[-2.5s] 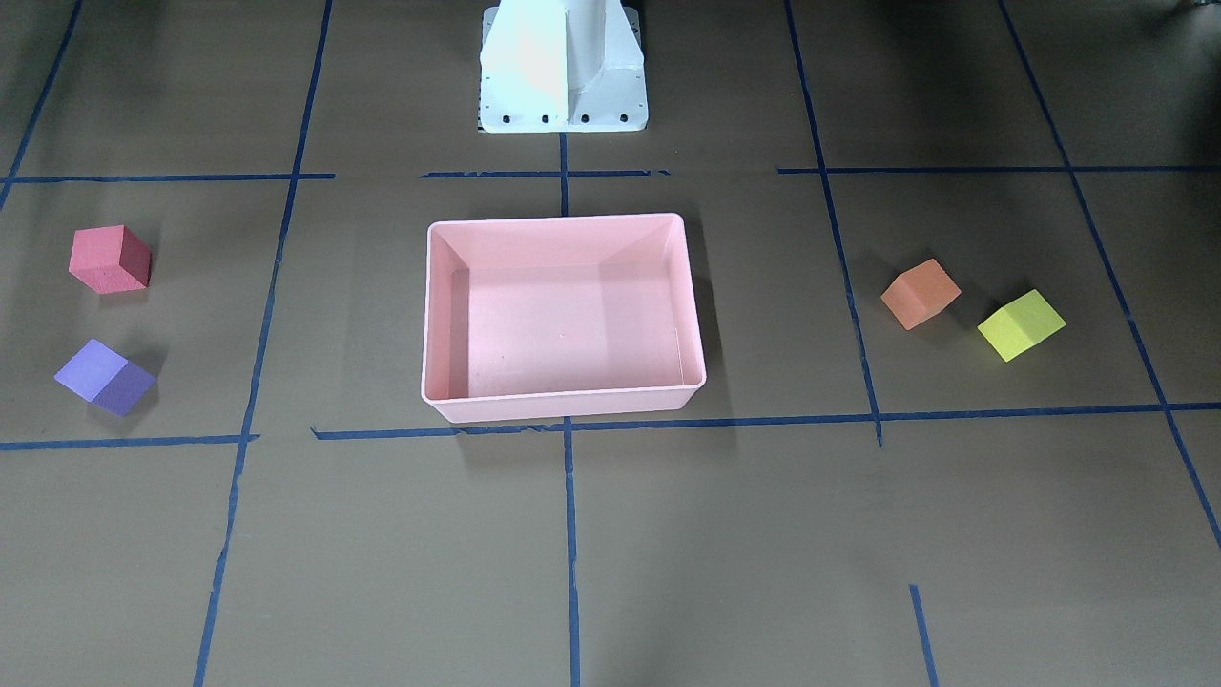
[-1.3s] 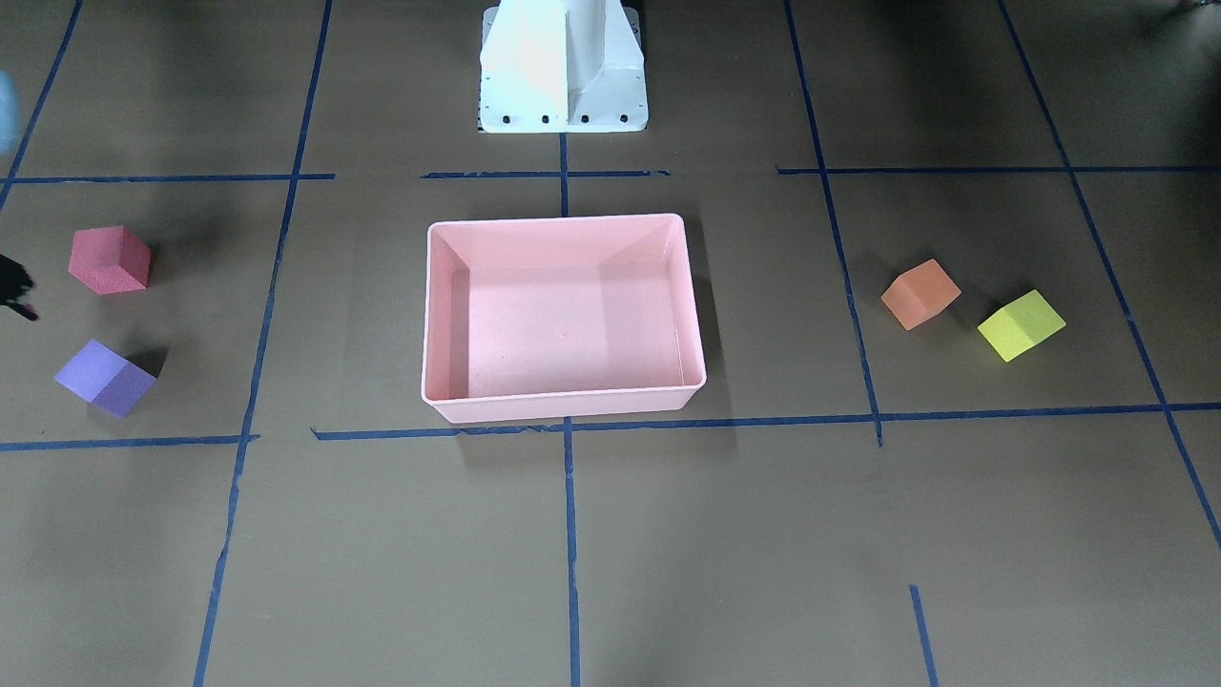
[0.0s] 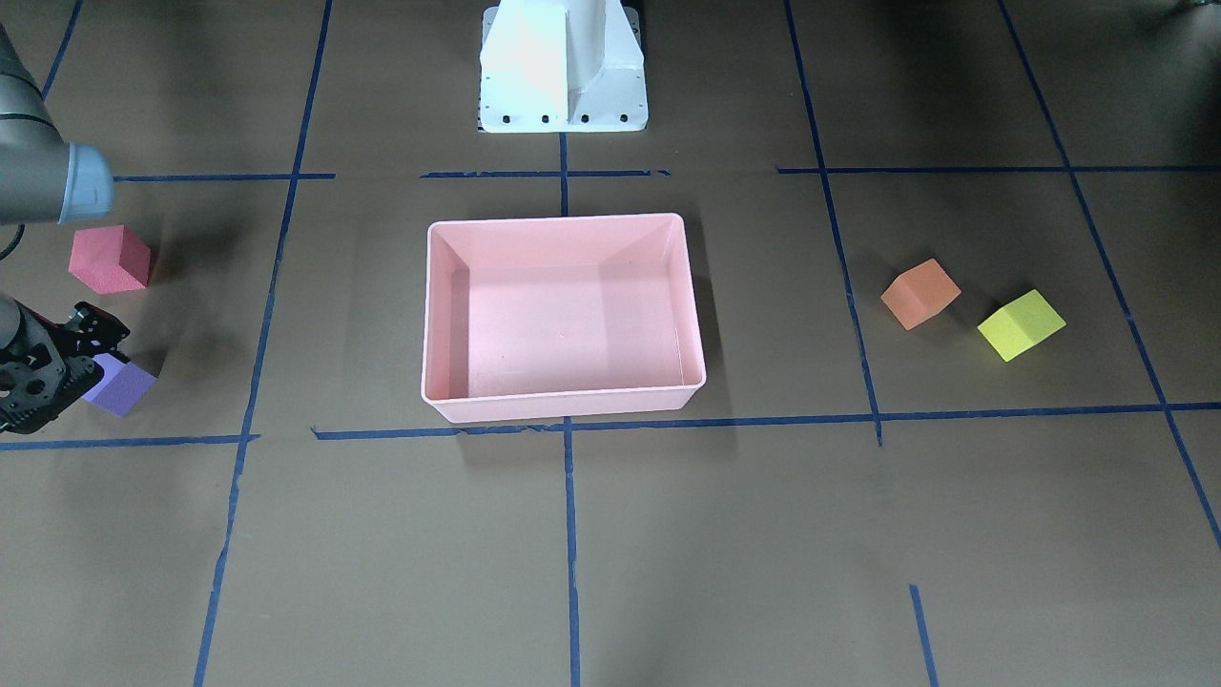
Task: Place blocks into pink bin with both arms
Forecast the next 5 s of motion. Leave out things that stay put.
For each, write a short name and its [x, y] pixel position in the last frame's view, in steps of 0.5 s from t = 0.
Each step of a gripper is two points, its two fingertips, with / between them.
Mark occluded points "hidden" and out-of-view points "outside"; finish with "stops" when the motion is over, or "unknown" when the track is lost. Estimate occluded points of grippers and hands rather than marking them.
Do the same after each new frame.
purple block: [105, 378] [111, 376] [116, 374] [122, 372] [248, 359] [357, 351] [414, 359] [472, 366] stops
robot's left gripper: outside outside outside outside outside outside outside/[1199, 274] [1190, 308]/[1117, 282] [1121, 291]/[1060, 295] [1073, 286]/[1021, 302] [1060, 298]/[1009, 318]
robot's right gripper: [119, 360]/[52, 412] [125, 354]/[61, 405] [141, 347]/[84, 394] [139, 353]/[101, 385] [222, 352]/[175, 381] [430, 314]/[380, 325] [566, 268]/[513, 265] [566, 261]/[488, 260] [478, 283]/[394, 293] [435, 294]/[349, 307] [429, 292]/[343, 306]

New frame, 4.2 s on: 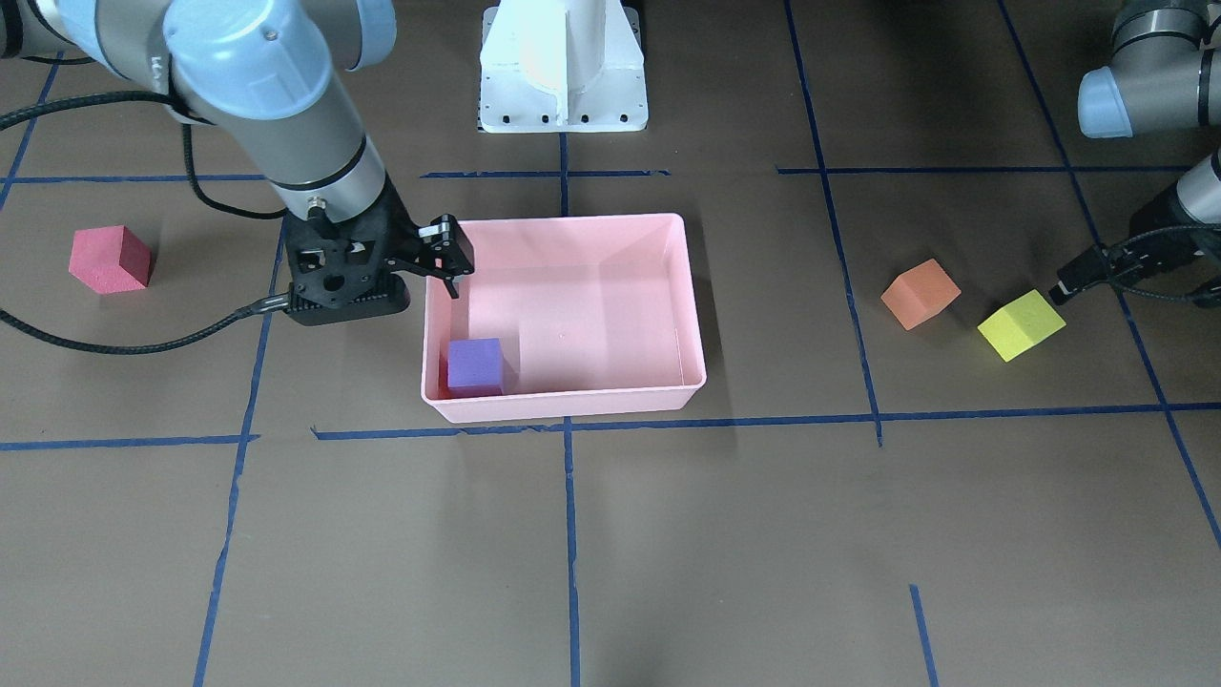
yellow block: [1021, 324] [1021, 324] [1021, 324] [1014, 330] [1004, 338] [994, 346] [873, 336] [686, 314] [595, 311] [566, 321] [537, 330]
robot's left gripper: [1109, 289]/[1052, 300] [1062, 290]/[1010, 307] [1057, 303]/[1006, 322] [1043, 308]/[991, 326] [1036, 317]/[994, 329] [1018, 337]/[981, 342] [890, 339]/[850, 339] [682, 294]/[636, 295] [636, 262]/[565, 262] stops
robot's right gripper: [449, 292]/[364, 304] [431, 292]/[345, 306] [428, 292]/[342, 306] [420, 293]/[334, 306] [407, 283]/[322, 299] [318, 296]/[229, 316] [129, 270]/[38, 299] [23, 210]/outside [28, 210]/outside [98, 236]/[23, 248] [122, 243]/[51, 256]

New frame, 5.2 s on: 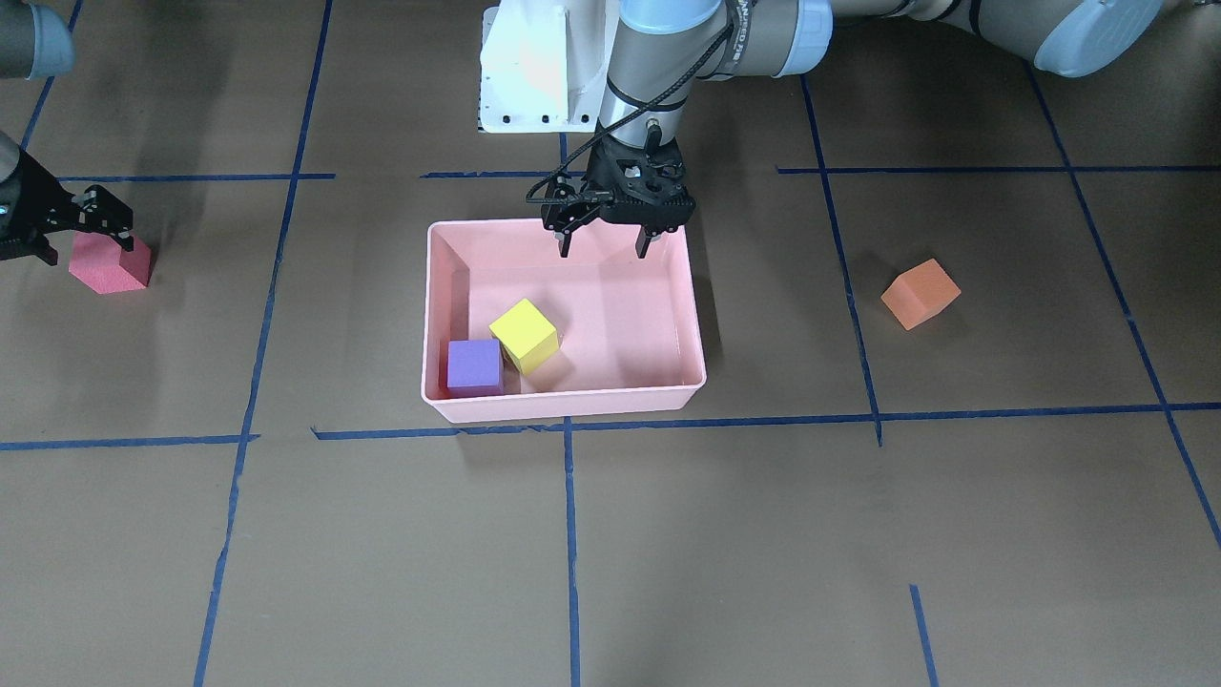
red block: [111, 260] [121, 261] [182, 271] [271, 286] [348, 283] [425, 280] [502, 277] stops
robot's left gripper: [634, 259]/[564, 258] [637, 259]/[567, 258] [694, 246]/[625, 237] [804, 242]/[734, 222] [918, 249]/[850, 224] [954, 240]/[886, 228] [946, 240]/[888, 255] [949, 256]/[894, 277] [946, 274]/[891, 295] [948, 285]/[896, 302] [946, 286]/[897, 299]
robot's right gripper: [128, 247]/[58, 260] [146, 254]/[81, 267] [178, 261]/[133, 272] [292, 282]/[244, 290] [449, 234]/[398, 236] [524, 206]/[449, 206] [524, 194]/[448, 197] [514, 197]/[438, 199] [505, 195]/[429, 197] stops

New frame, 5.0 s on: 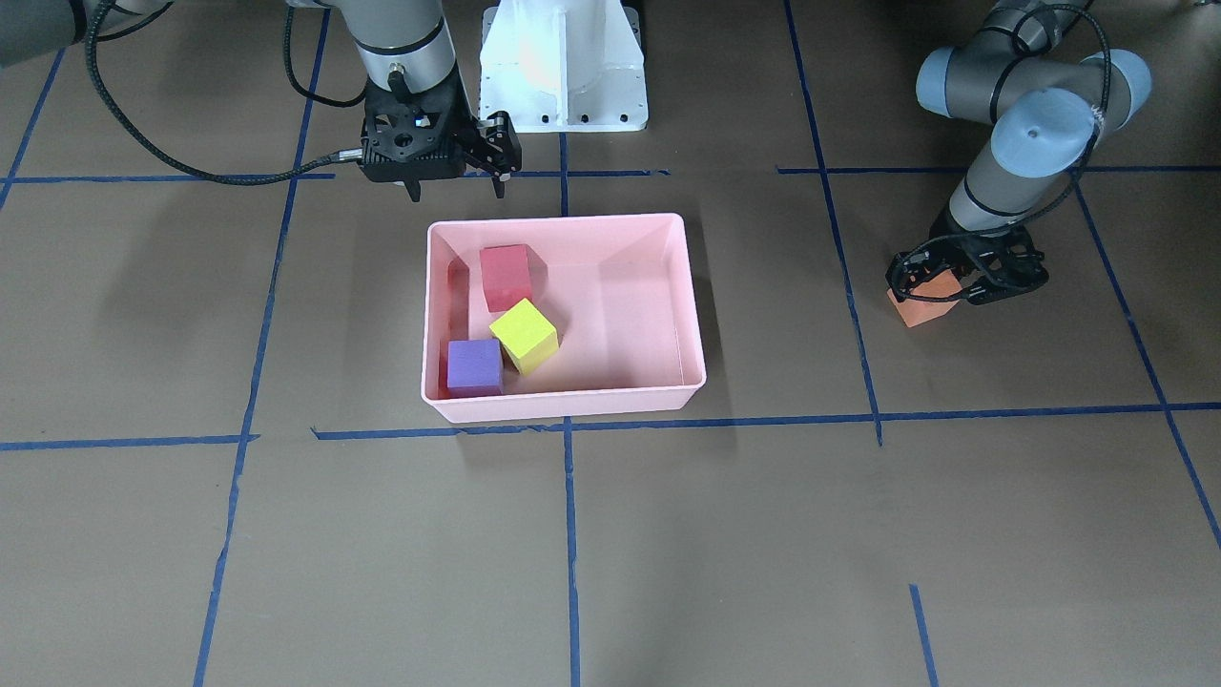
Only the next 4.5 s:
orange block: [925, 294] [877, 298] [828, 302] [772, 301] [712, 296] [652, 292] [630, 290] stops
robot's left gripper: [945, 286]/[897, 298] [925, 291]/[883, 299] [865, 296]/[823, 305] [752, 278]/[705, 284] [647, 258]/[590, 264] [718, 253]/[645, 255] [954, 308]/[873, 295] outside/[1155, 255] outside/[1208, 205] outside/[1207, 211]
robot's right gripper: [496, 195]/[419, 199] [456, 214]/[375, 221] [405, 229]/[321, 239] [258, 256]/[168, 278] [68, 244]/outside outside outside stops

